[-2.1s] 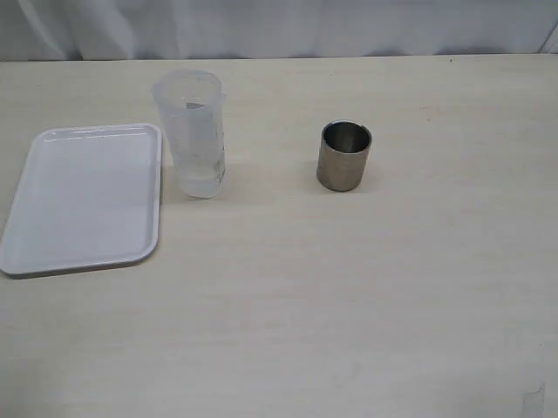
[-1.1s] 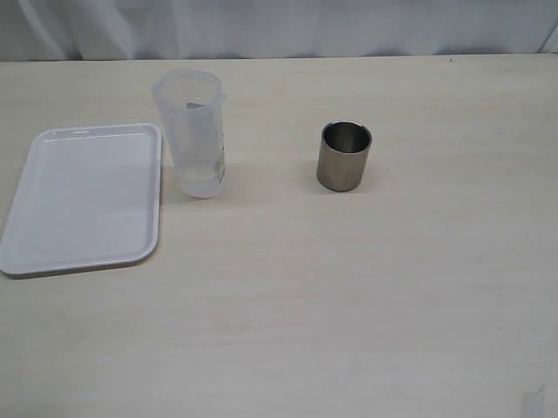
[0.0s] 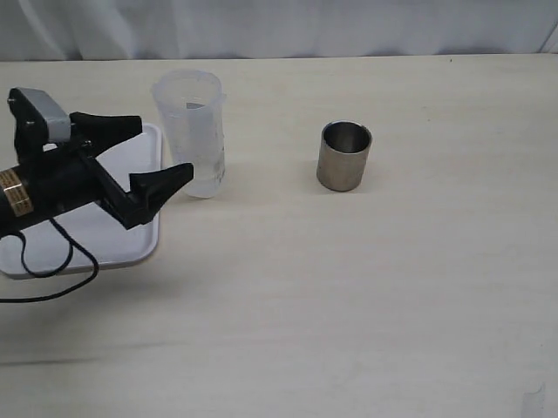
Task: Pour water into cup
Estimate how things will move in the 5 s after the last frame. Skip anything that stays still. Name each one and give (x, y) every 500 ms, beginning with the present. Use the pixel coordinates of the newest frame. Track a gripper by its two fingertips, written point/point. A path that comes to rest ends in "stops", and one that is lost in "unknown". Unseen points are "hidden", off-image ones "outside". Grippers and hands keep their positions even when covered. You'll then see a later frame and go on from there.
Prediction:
robot's left gripper: (144, 122)/(192, 168) (159, 118)/(206, 156) (178, 115)/(219, 151) (196, 110)/(236, 146) (198, 111)/(229, 137) (202, 115)/(231, 140) stops
robot's right gripper: outside outside outside outside outside outside (412, 130)/(489, 96) (330, 169)/(374, 135) (319, 165)/(359, 134) (303, 161)/(341, 128) (309, 158)/(337, 134)

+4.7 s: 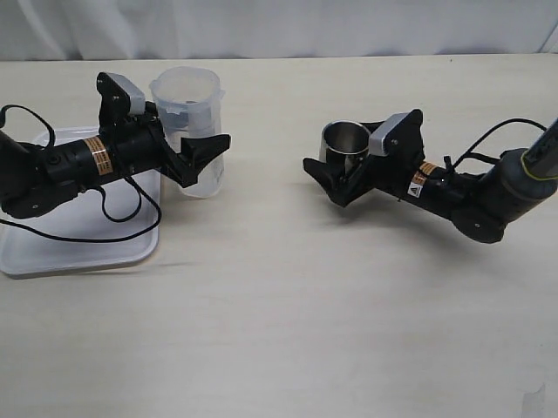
clear plastic measuring cup: (191, 132) (191, 132) (192, 132) (224, 116) (248, 106) (259, 104) (264, 105) (267, 111) stops
stainless steel cup: (344, 156) (335, 158) (326, 161) (304, 172) (290, 179) (290, 179) (290, 179) (288, 183) (281, 188) stops
robot's left gripper: (203, 115)/(232, 141) (203, 115)/(232, 141) (202, 113)/(231, 140) (233, 97)/(261, 127) (258, 83)/(284, 123) (268, 83)/(286, 134) (272, 80)/(285, 135) (276, 78)/(283, 135) (277, 78)/(280, 135) (279, 79)/(277, 133) (281, 75)/(275, 127)
robot's right gripper: (303, 161)/(341, 129) (304, 166)/(330, 139) (292, 174)/(311, 141) (271, 192)/(281, 153) (258, 200)/(267, 159) (258, 200)/(267, 159) (258, 200)/(267, 159) (257, 204)/(263, 162) (248, 216)/(250, 172) stops

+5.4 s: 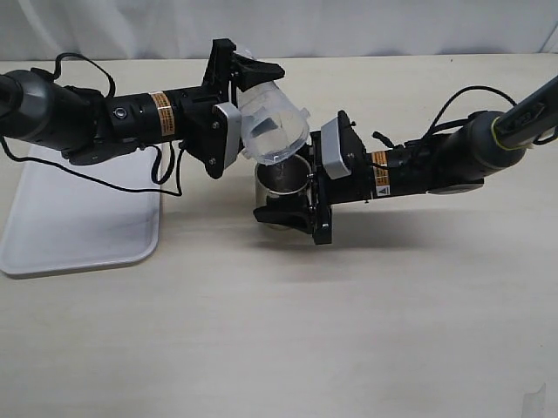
clear plastic measuring cup: (266, 110) (266, 106) (266, 104) (266, 102) (266, 100) (265, 100) (258, 91) (152, 20) (59, 31) (32, 52) (34, 58)
robot's left gripper: (283, 73)/(274, 123) (285, 73)/(274, 120) (288, 73)/(275, 117) (289, 72)/(275, 114) (289, 71)/(274, 113) (288, 71)/(274, 114) (269, 49)/(269, 104) outside (25, 11)/(71, 18) (21, 43)/(65, 49) (19, 43)/(68, 49)

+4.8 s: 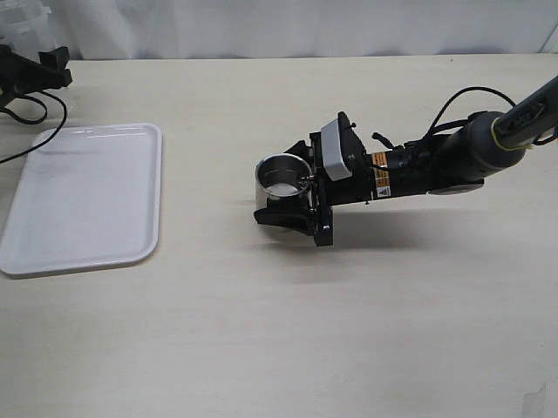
stainless steel cup: (283, 191) (283, 192) (283, 192) (283, 192) (283, 193) (283, 193) (283, 194) (283, 194) (269, 188) (175, 180) (118, 172)
robot's left gripper: (21, 43)/(65, 49) (13, 42)/(74, 49) (14, 53)/(74, 59) outside/(43, 53) outside outside outside outside outside outside outside
robot's right gripper: (252, 216)/(255, 173) (252, 216)/(255, 173) (252, 217)/(255, 174) (252, 218)/(255, 174) (253, 218)/(255, 175) (253, 218)/(255, 175) (253, 220)/(254, 176) (253, 221)/(254, 177) (241, 214)/(244, 171) (139, 212)/(144, 164) (67, 186)/(81, 135)

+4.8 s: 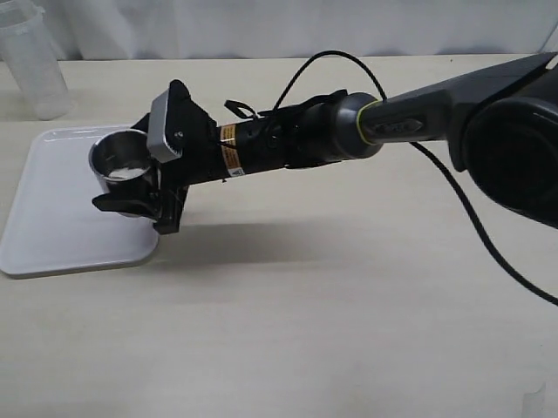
stainless steel cup: (125, 172) (107, 172) (102, 179) (108, 190) stops
robot's right gripper: (92, 201)/(102, 149) (53, 186)/(70, 140) (69, 200)/(84, 157) (73, 211)/(87, 168) (70, 216)/(87, 168) (67, 214)/(88, 159) (51, 175)/(69, 125) (61, 84)/(63, 81) (162, 19)/(165, 14) outside outside

